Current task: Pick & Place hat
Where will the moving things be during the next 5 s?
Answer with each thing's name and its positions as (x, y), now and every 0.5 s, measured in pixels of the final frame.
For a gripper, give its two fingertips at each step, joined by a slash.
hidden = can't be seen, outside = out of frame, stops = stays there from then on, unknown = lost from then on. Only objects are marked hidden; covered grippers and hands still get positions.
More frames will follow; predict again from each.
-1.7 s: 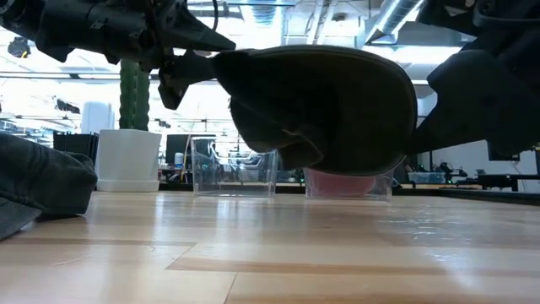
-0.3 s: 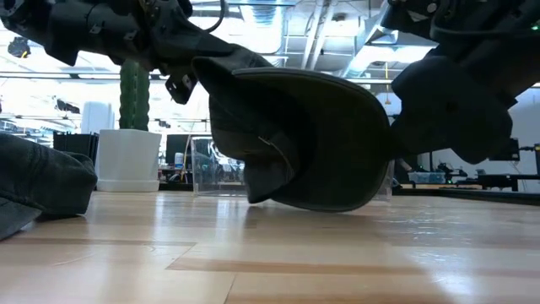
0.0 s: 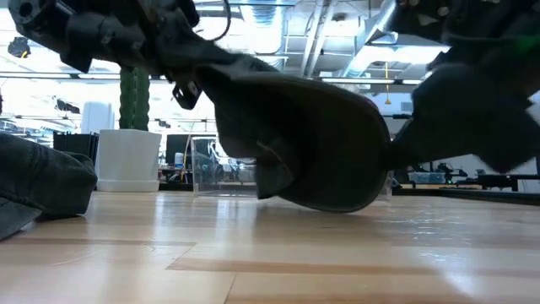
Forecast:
dark gray baseball cap: (297, 133) (290, 136) (273, 124) (237, 106) (213, 110) (220, 126) (242, 150) (240, 140) (236, 127) (228, 127) (216, 138)
robot's left gripper: (234, 71)/(234, 71) (235, 98)/(235, 97) (222, 52)/(222, 51) (207, 13)/(207, 13) (190, 40)/(189, 40) (174, 54)/(174, 54) (178, 79)/(178, 79) (197, 73)/(196, 73) (209, 74)/(209, 74) (178, 72)/(178, 72) (159, 87)/(159, 87)
robot's right gripper: (380, 165)/(386, 155) (416, 138)/(417, 127) (359, 73)/(366, 70) outside outside (309, 43)/(302, 56) (319, 52)/(314, 64) (322, 62)/(317, 72) (310, 77)/(311, 83) (305, 84)/(307, 89) (295, 75)/(295, 83)

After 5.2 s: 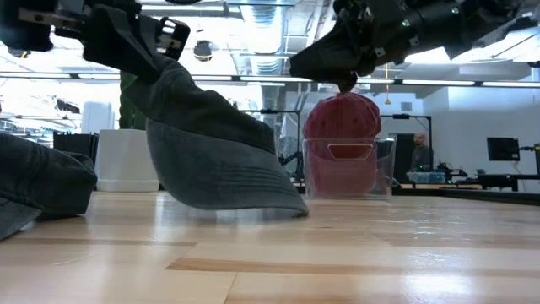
dark gray baseball cap: (211, 144) (192, 89) (166, 61) (139, 33) (118, 10) hidden hidden hidden hidden hidden hidden
robot's left gripper: (161, 84)/(161, 84) outside outside outside outside outside outside outside outside outside outside
robot's right gripper: (288, 66)/(288, 74) (276, 49)/(277, 56) (275, 34)/(275, 43) outside/(273, 11) (230, 22)/(230, 35) (227, 19)/(225, 33) (227, 21)/(225, 36) outside/(202, 9) outside outside outside/(175, 9)

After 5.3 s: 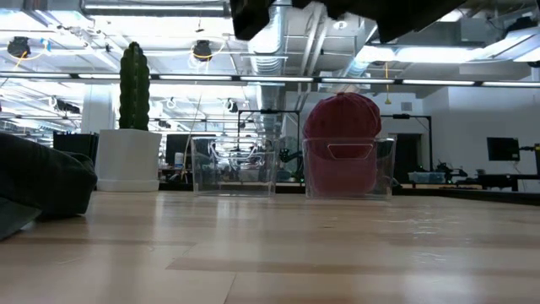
dark gray baseball cap: hidden hidden hidden hidden hidden hidden hidden (77, 34) (67, 44) (73, 39) (78, 26)
robot's right gripper: outside outside outside outside outside outside outside outside (200, 17)/(186, 49) outside outside

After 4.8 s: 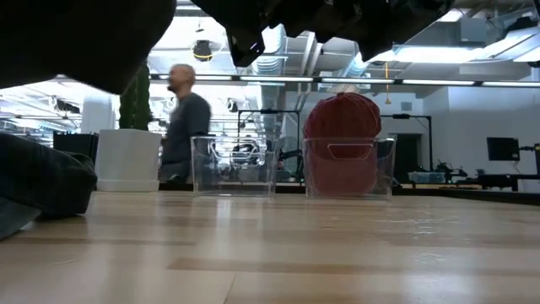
dark gray baseball cap: (74, 35) (84, 13) hidden hidden hidden hidden (102, 44) (75, 40) (72, 24) (95, 9) hidden
robot's right gripper: outside outside outside outside outside outside outside outside (178, 0)/(175, 16) outside outside

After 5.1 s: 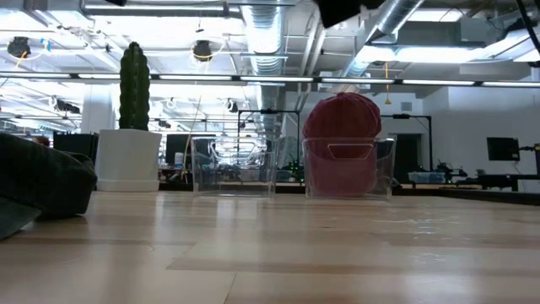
dark gray baseball cap: hidden hidden hidden hidden hidden hidden hidden (44, 13) (74, 34) (101, 63) (101, 115)

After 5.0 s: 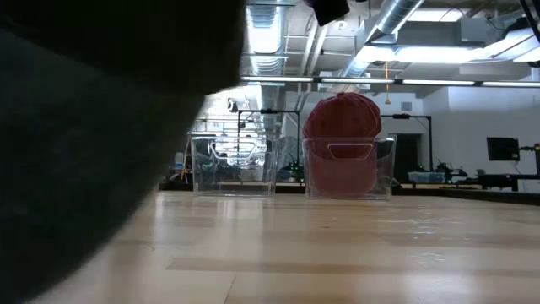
dark gray baseball cap: (101, 118) (93, 101) (92, 94) (84, 78) (83, 69) (80, 61) (77, 53) (86, 68) (96, 83) (142, 89) (267, 105)

